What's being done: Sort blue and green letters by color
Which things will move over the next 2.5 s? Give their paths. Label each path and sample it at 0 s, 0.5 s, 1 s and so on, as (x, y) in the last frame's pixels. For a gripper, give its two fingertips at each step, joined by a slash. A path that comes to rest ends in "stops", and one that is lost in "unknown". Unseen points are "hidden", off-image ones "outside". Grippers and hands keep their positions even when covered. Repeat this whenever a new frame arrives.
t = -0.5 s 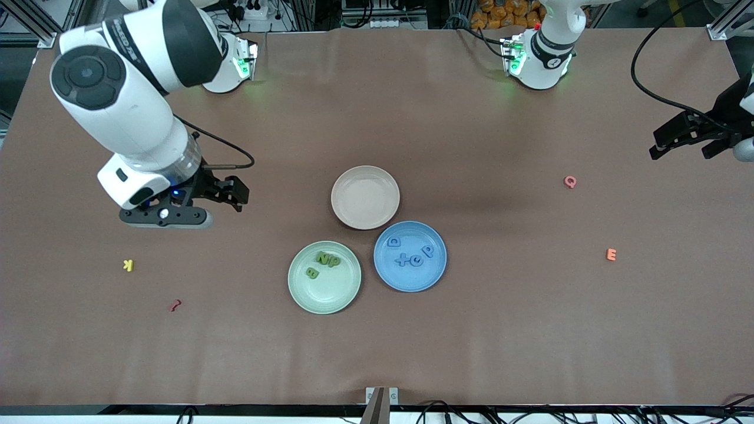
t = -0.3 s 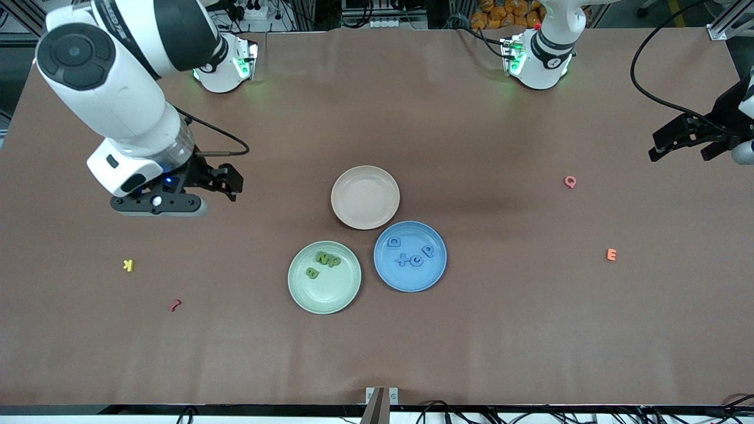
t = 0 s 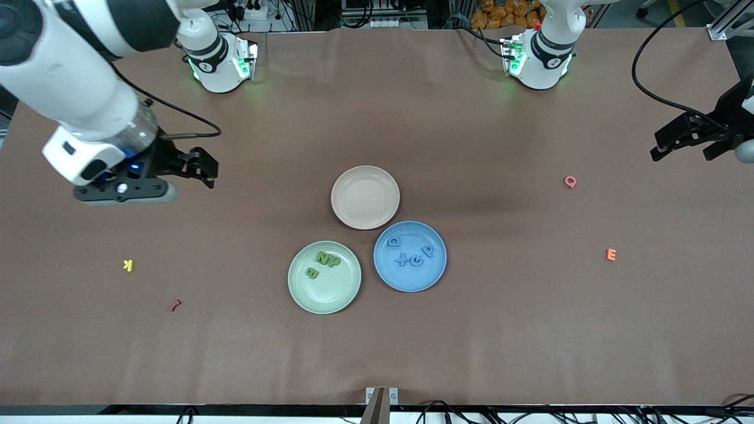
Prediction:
robot's right gripper: (163, 187)/(211, 184) (127, 177)/(174, 174) (99, 174)/(145, 171) (90, 167)/(134, 165) (85, 164)/(130, 159) (81, 164)/(127, 158)

